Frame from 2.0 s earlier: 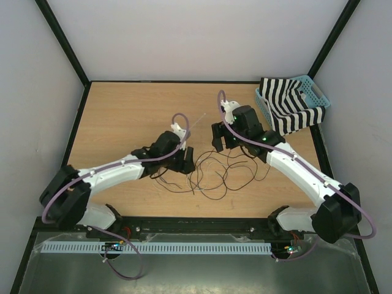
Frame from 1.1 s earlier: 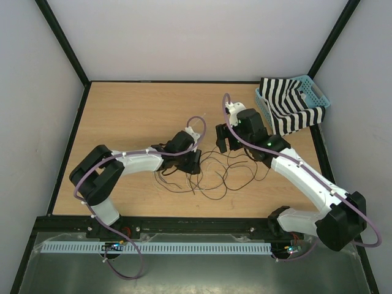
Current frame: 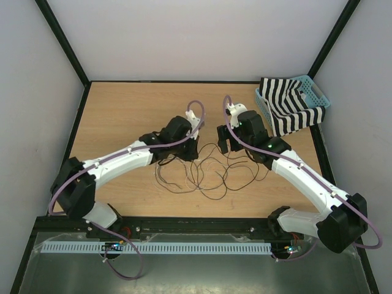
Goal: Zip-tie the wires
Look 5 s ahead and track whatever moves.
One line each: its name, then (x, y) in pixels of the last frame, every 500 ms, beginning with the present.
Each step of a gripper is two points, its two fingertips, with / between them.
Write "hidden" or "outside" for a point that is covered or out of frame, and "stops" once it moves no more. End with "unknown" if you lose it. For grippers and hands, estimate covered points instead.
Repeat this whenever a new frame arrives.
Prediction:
bundle of thin wires: (207, 172) (201, 171) (197, 171) (198, 173) (198, 173) (198, 173) (198, 173) (198, 173) (198, 173) (200, 172) (202, 171)
robot's left gripper: (197, 157)/(198, 157) (165, 155)/(166, 155) (152, 173)/(153, 172) (149, 181)/(156, 180) (149, 170)/(163, 169) (153, 176)/(165, 176) (161, 174)/(167, 175) (165, 175)/(166, 175) (166, 175)/(167, 175) (162, 172)/(162, 172) (156, 173)/(157, 173)
robot's right gripper: (219, 143)/(236, 136) (220, 144)/(237, 137) (221, 144)/(237, 137) (218, 146)/(235, 138) (215, 149)/(233, 140) (220, 155)/(238, 148) (228, 145)/(246, 142) (227, 153)/(243, 152) (228, 153)/(235, 153) (248, 148)/(248, 148) (290, 136)/(290, 136)

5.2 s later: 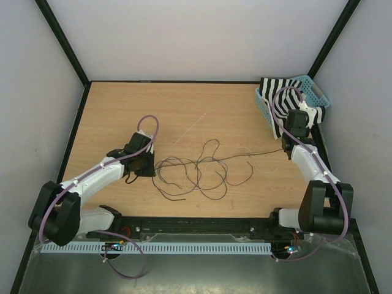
robot's left gripper: (153, 174)/(154, 174) (155, 176)/(156, 176) (155, 177)/(156, 176) (155, 178)/(156, 178) (159, 178)/(159, 178) (157, 175)/(162, 176) (150, 160)/(164, 161) (139, 134)/(159, 137) (142, 139)/(161, 145) (144, 142)/(162, 148) (145, 145)/(163, 149)
robot's right gripper: (300, 140)/(300, 140) (305, 146)/(305, 146) (303, 152)/(303, 152) (299, 152)/(299, 152) (289, 153)/(290, 153) (281, 146)/(290, 148) (267, 127)/(283, 131) (223, 123)/(238, 123) (203, 101)/(216, 102) (206, 105)/(218, 106) (203, 111)/(212, 111)

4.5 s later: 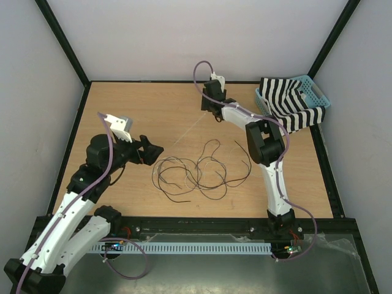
white zip tie: (189, 129) (189, 129) (189, 129) (189, 129) (188, 127) (192, 122) (199, 129) (208, 141) (209, 145) (207, 143) (209, 139)
robot's left gripper: (144, 143)/(162, 148) (145, 145)/(163, 149) (145, 145)/(163, 149) (145, 146)/(163, 150) (146, 146)/(164, 151) (153, 146)/(169, 152) (176, 131)/(188, 137) (199, 135)/(207, 140) (209, 139)/(213, 142) (211, 141)/(212, 141) (213, 136)/(214, 136)
robot's right gripper: (206, 105)/(217, 106) (203, 112)/(212, 111) (204, 113)/(211, 113) (205, 113)/(208, 113) (206, 112)/(207, 112) (210, 95)/(210, 95) (217, 98)/(217, 98) (220, 109)/(220, 109) (220, 111)/(220, 111) (219, 113)/(221, 112) (216, 128)/(227, 123)

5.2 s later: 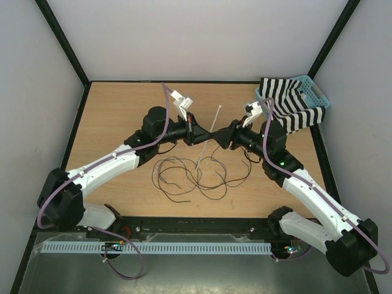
white zip tie: (209, 137) (210, 139) (215, 139) (220, 139) (222, 139) (221, 140) (220, 141) (220, 141) (216, 144) (210, 149) (205, 152)
robot's left gripper: (213, 136)/(213, 136) (214, 138)/(214, 138) (213, 138)/(217, 141) (192, 121)/(203, 129) (199, 121)/(207, 124) (206, 123)/(214, 126) (209, 122)/(217, 124) (218, 123)/(218, 123) (207, 115)/(207, 116) (206, 124)/(206, 124) (212, 134)/(212, 135)
robot's right gripper: (211, 134)/(218, 131) (212, 128)/(215, 126) (214, 126)/(214, 126) (218, 127)/(218, 127) (219, 132)/(219, 132) (217, 133)/(217, 133) (215, 133)/(215, 133) (216, 132)/(216, 132) (214, 135)/(224, 131) (215, 138)/(227, 132) (206, 142)/(215, 135)

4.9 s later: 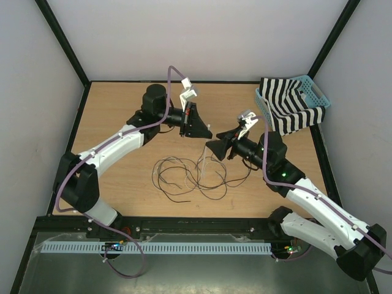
white zip tie: (205, 153) (207, 149) (209, 145) (202, 136) (192, 126) (190, 129) (191, 134) (192, 144) (193, 156) (193, 155) (192, 141)
robot's left gripper: (212, 135)/(212, 135) (213, 127)/(213, 128) (213, 125)/(212, 128) (213, 125)/(213, 125) (195, 109)/(195, 109) (188, 102)/(188, 102) (190, 110)/(190, 110) (190, 130)/(190, 130) (195, 147)/(195, 147) (197, 140)/(197, 140) (196, 117)/(197, 117)
robot's right gripper: (206, 143)/(216, 135) (206, 139)/(206, 139) (208, 138)/(208, 138) (207, 138)/(207, 138) (204, 151)/(218, 141) (205, 177)/(217, 167) (206, 184)/(217, 174) (206, 186)/(216, 176) (206, 188)/(216, 178) stops

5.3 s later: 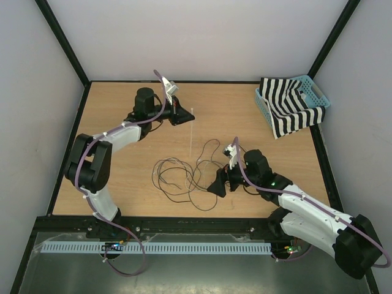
white zip tie: (192, 132) (192, 142) (192, 149) (186, 140) (180, 130) (174, 121) (182, 123) (189, 127) (190, 132) (191, 139) (192, 148)
robot's left gripper: (194, 117)/(194, 117) (194, 129)/(194, 130) (196, 134)/(196, 135) (197, 120)/(197, 121) (175, 100)/(175, 100) (169, 100)/(170, 101) (186, 106)/(186, 106) (191, 110)/(191, 111) (191, 115)/(191, 115) (193, 127)/(193, 127) (195, 133)/(195, 133)
robot's right gripper: (208, 189)/(218, 178) (209, 192)/(220, 182) (212, 203)/(225, 196) (214, 196)/(226, 192) (213, 193)/(218, 191) (216, 189)/(216, 189) (227, 186)/(227, 186) (230, 181)/(230, 181) stops

